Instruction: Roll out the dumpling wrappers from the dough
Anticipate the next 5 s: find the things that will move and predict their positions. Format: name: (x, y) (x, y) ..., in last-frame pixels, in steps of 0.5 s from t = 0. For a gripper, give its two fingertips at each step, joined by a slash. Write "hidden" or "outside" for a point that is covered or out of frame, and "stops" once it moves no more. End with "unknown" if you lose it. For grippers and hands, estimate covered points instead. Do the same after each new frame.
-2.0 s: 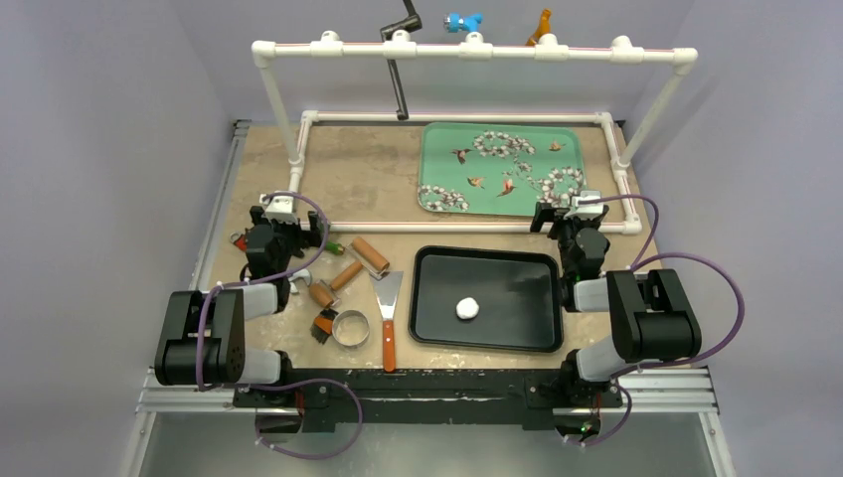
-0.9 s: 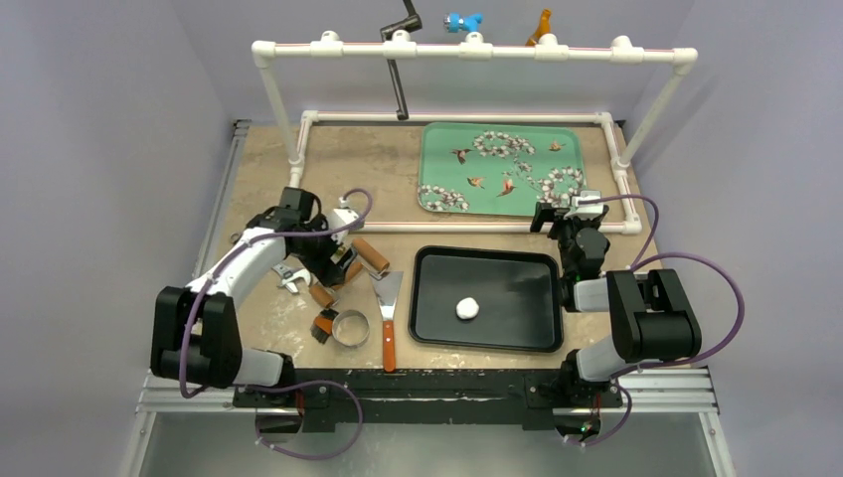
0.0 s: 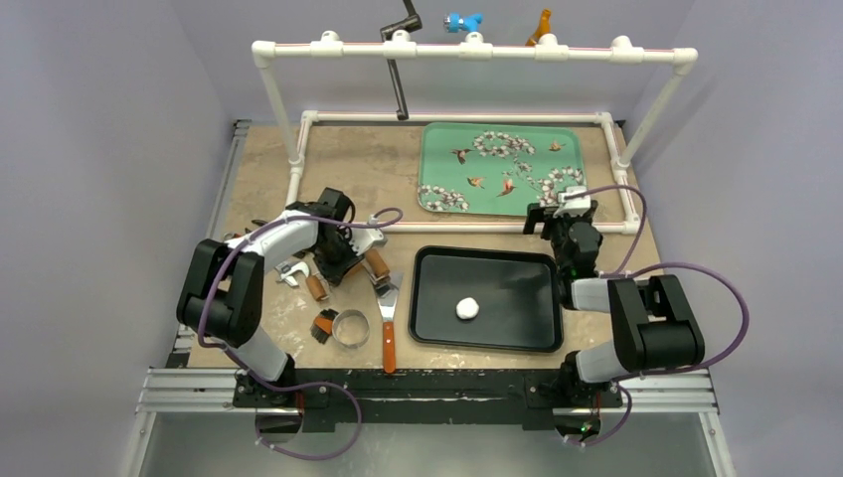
wooden double-ended roller: (352, 273) (359, 260) (356, 267) (358, 265) (363, 259) (376, 230) (392, 181) (391, 182) stops
robot's left gripper: (335, 278)/(338, 283) (343, 270)/(347, 274) (345, 280)/(349, 284) (347, 278)/(351, 282) (341, 258)/(354, 270) (303, 180)/(332, 205) (353, 180)/(376, 212) (369, 179)/(387, 204) (374, 184)/(391, 206) (381, 193)/(387, 201) (346, 168)/(365, 198)
robot's right gripper: (527, 205)/(566, 202) (406, 261)/(423, 221) (358, 287)/(357, 253) (349, 271)/(349, 256) (349, 262)/(351, 254) (374, 216)/(379, 210) (378, 167)/(385, 166) (372, 168)/(378, 168) (373, 167)/(378, 168) (372, 169)/(378, 170) (368, 166)/(374, 164)

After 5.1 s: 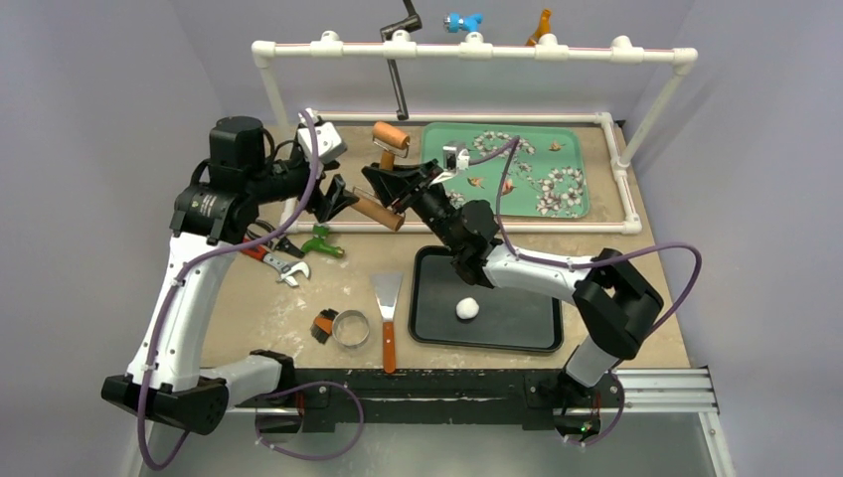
wooden double-ended roller: (383, 179) (381, 200) (375, 215) (371, 218) (365, 231) (365, 241) (364, 241) (358, 241) (375, 245) (393, 246) (396, 237)
robot's left gripper: (340, 166)/(359, 196) (349, 171)/(363, 213) (366, 191)/(370, 209) (365, 195)/(369, 208) (364, 212)/(367, 223) (366, 226)/(369, 237) (366, 226)/(369, 237) (366, 220)/(370, 231) (377, 234)/(381, 244) (378, 219)/(392, 247) (364, 216)/(382, 245)
robot's right gripper: (366, 167)/(372, 163) (362, 206)/(364, 196) (359, 219)/(360, 209) (353, 224)/(354, 206) (356, 241)/(365, 202) (367, 238)/(374, 200) (362, 243)/(363, 213) (358, 242)/(357, 231) (371, 254)/(373, 245) (388, 241)/(393, 236) (392, 224)/(398, 222)

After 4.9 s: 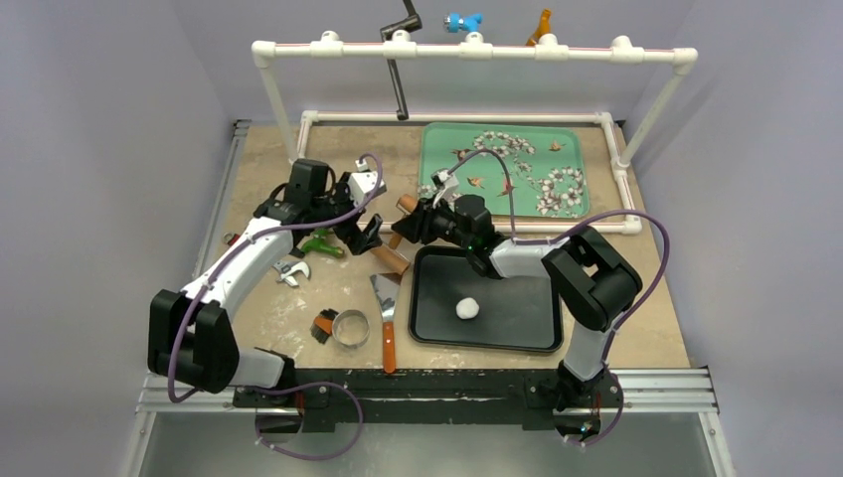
wooden double-ended roller: (396, 238) (390, 228) (387, 228) (382, 225) (376, 233) (378, 237) (385, 241) (403, 247) (464, 247) (498, 261) (499, 263)
robot's left gripper: (363, 213)/(382, 242) (373, 212)/(390, 242) (378, 207)/(396, 235) (386, 221)/(390, 229) (379, 230)/(383, 238) (386, 234)/(389, 242) (386, 235)/(389, 244) (385, 211)/(399, 248) (400, 223)/(416, 249) (427, 230)/(438, 254) (428, 247)/(432, 256)
robot's right gripper: (393, 225)/(399, 223) (387, 211)/(392, 210) (381, 213)/(386, 212) (381, 213)/(387, 212) (392, 217)/(414, 203) (394, 221)/(405, 217) (387, 224)/(392, 223) (404, 237)/(411, 235) (465, 240)/(476, 238) (494, 253)/(505, 252) (494, 254)/(505, 253)

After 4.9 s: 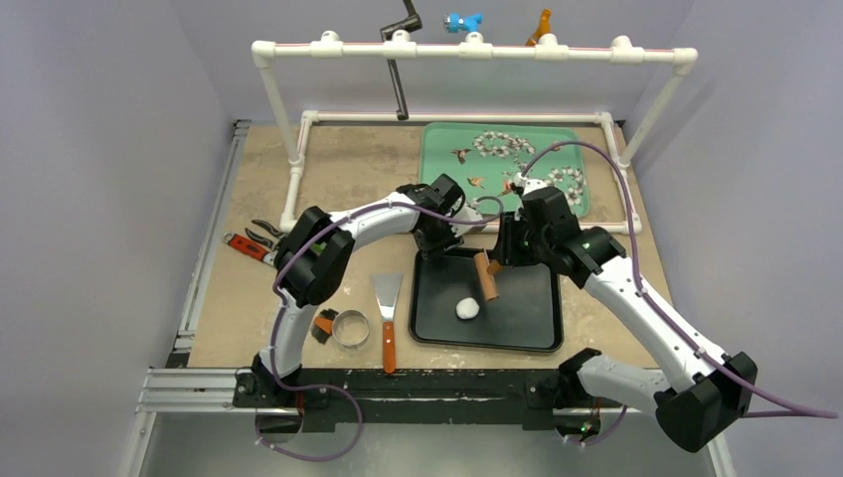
wooden double-ended roller: (501, 262) (487, 270) (477, 279) (469, 282) (460, 281) (454, 280) (450, 278) (453, 276) stops
white dough ball: (466, 308) (462, 307) (451, 307) (443, 310) (441, 310) (438, 308) (433, 306) (437, 312) hidden hidden hidden
black baking tray: (486, 299) (481, 296) (476, 293) (475, 293) stops
robot's left gripper: (427, 246)/(433, 258) (416, 254)/(418, 257) (409, 250)/(410, 252) (408, 248)/(410, 253) (392, 226)/(402, 238) (391, 236)/(401, 249) (387, 232)/(397, 246) (392, 259)/(399, 273) (403, 319)/(399, 341) (409, 326)/(404, 345) (407, 335)/(405, 339)
robot's right gripper: (495, 253)/(507, 252) (481, 261)/(491, 259) (473, 267)/(482, 266) (469, 269)/(479, 266) (450, 268)/(459, 263) (446, 274)/(455, 269) (435, 276)/(444, 270) (456, 265)/(467, 261) (465, 258)/(476, 254) (453, 276)/(462, 272) (446, 279)/(454, 275)

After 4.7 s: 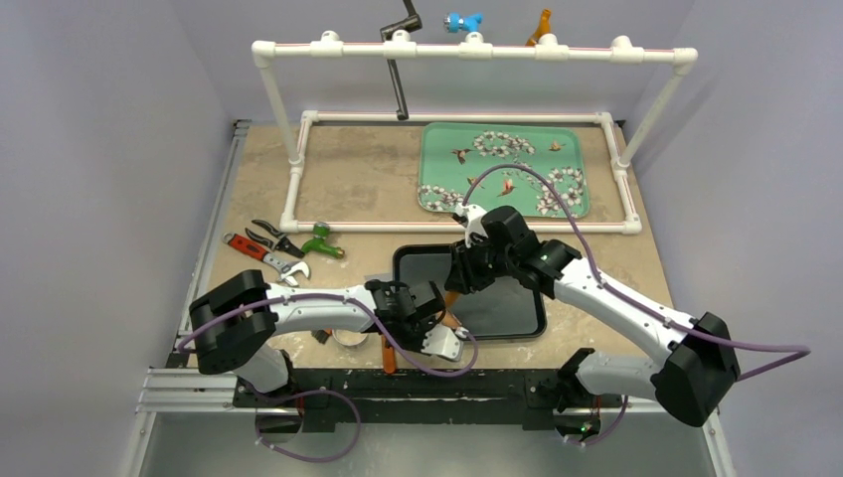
wooden double-ended roller: (456, 291) (462, 268) (452, 266) (443, 272) (448, 266) (450, 263) (439, 274) (436, 273) (444, 268) (433, 271) (451, 267)
black baking tray: (469, 293) (470, 287) (471, 283) (473, 281) (474, 280) (476, 279) (476, 279) stops
robot's left gripper: (408, 335)/(405, 342) (408, 332)/(407, 337) (411, 327)/(410, 332) (412, 326)/(411, 331) (413, 325)/(412, 329) (414, 323)/(413, 327) (414, 322)/(413, 326) (417, 319)/(416, 323) stops
robot's right gripper: (447, 285)/(455, 281) (454, 260)/(463, 256) (443, 263)/(451, 258) (438, 272)/(446, 268) (464, 245)/(473, 240) (443, 259)/(451, 253) (435, 275)/(443, 269) (440, 267)/(449, 260) (443, 255)/(453, 249) (418, 263)/(427, 257) (455, 247)/(466, 244)

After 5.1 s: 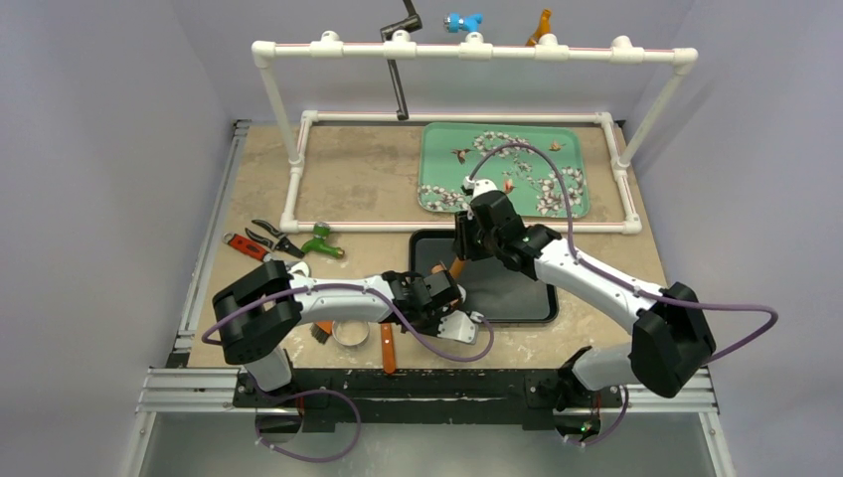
robot's left gripper: (420, 317)/(419, 321) (418, 313)/(417, 323) (427, 258)/(431, 273) (454, 262)/(458, 274) (462, 263)/(465, 272) stops

